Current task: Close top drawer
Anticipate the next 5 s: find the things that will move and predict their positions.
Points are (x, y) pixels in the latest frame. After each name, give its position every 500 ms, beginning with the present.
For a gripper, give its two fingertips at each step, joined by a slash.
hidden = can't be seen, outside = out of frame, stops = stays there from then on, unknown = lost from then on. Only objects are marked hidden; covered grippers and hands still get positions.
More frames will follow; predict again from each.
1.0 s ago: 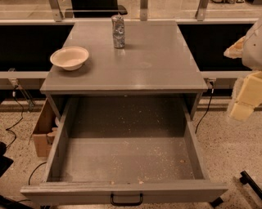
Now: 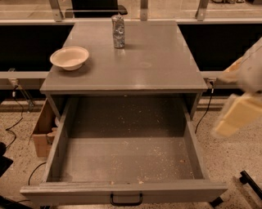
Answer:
grey top drawer with black handle: (126, 149) (126, 149) (126, 149) (126, 149) (126, 149) (126, 145) (126, 142) (126, 136) (126, 127) (126, 119) (126, 113)
white gripper with yellow fingers: (219, 78)/(217, 133) (195, 126)/(193, 146) (178, 174)/(176, 179) (171, 203)/(171, 207) outside outside (167, 204)/(166, 207) (168, 193)/(168, 198) (169, 176)/(168, 181) (169, 160)/(168, 164) (172, 146)/(171, 150)

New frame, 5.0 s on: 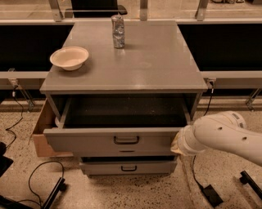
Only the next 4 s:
grey top drawer with black handle: (126, 113) (126, 110) (126, 108) (126, 105) (126, 102) (126, 99) stops
white gripper with yellow fingers: (172, 146)/(171, 150) (172, 143)/(171, 147) (172, 140)/(170, 144) (172, 135)/(171, 144) (173, 128)/(173, 153) (174, 121)/(174, 161) (172, 121)/(172, 159) (172, 128)/(171, 146) (176, 122)/(176, 126)

